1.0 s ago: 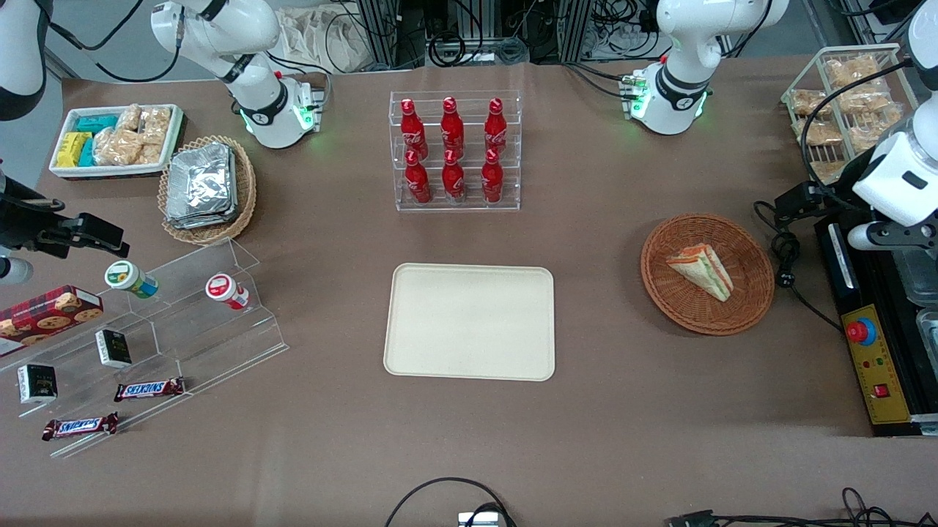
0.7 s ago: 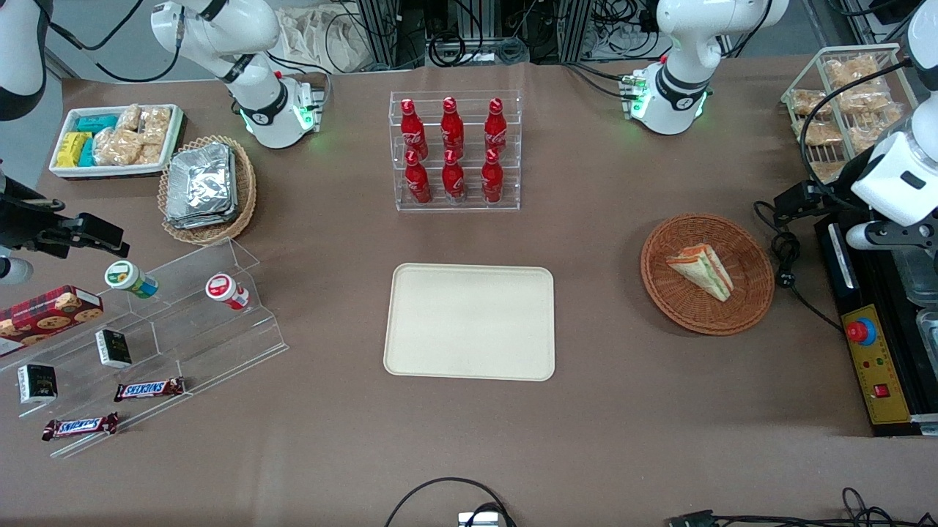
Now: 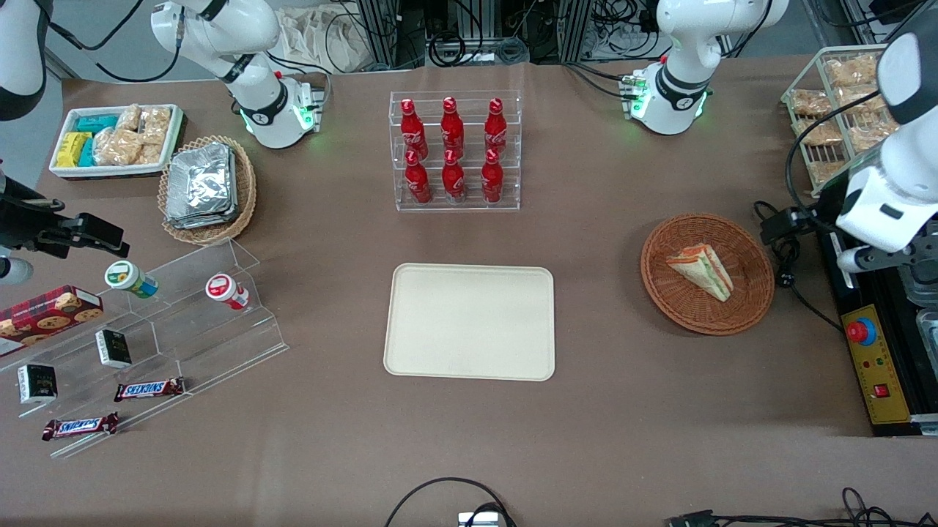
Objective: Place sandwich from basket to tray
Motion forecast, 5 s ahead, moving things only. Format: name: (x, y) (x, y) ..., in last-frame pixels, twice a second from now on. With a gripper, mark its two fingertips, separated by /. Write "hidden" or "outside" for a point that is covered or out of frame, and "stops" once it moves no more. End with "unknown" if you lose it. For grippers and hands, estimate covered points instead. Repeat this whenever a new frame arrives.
gripper: (766, 240)/(820, 229) (721, 257)/(761, 236) (701, 261)/(734, 236) (694, 260)/(724, 236) (693, 265)/(721, 241) (690, 269)/(717, 246) (689, 272)/(715, 249) (694, 269)/(705, 258) (707, 265)/(714, 260) (707, 252)/(714, 251) (696, 254)/(704, 253)

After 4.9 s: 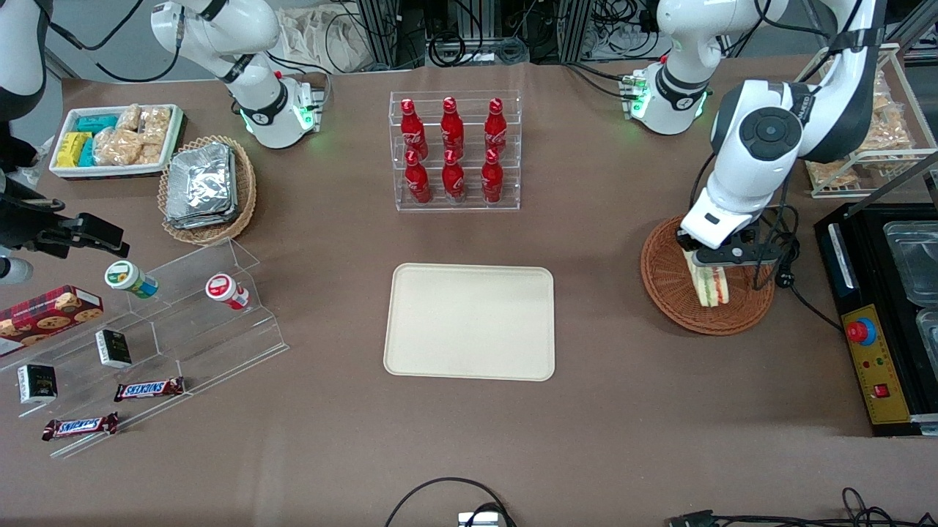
triangular wrapped sandwich: (708, 278) (667, 284) (610, 298) (567, 321) (537, 323) (525, 325) (525, 326) (525, 326) (524, 321) stops
gripper: (700, 254)/(708, 253) (660, 256)/(669, 257) (606, 268)/(615, 269) (562, 291)/(570, 292) (531, 294)/(539, 295) (522, 299)/(530, 300) (521, 304)/(532, 306) (506, 307)/(543, 309) (523, 318)/(566, 312) (591, 334)/(638, 318) (656, 322)/(707, 304)

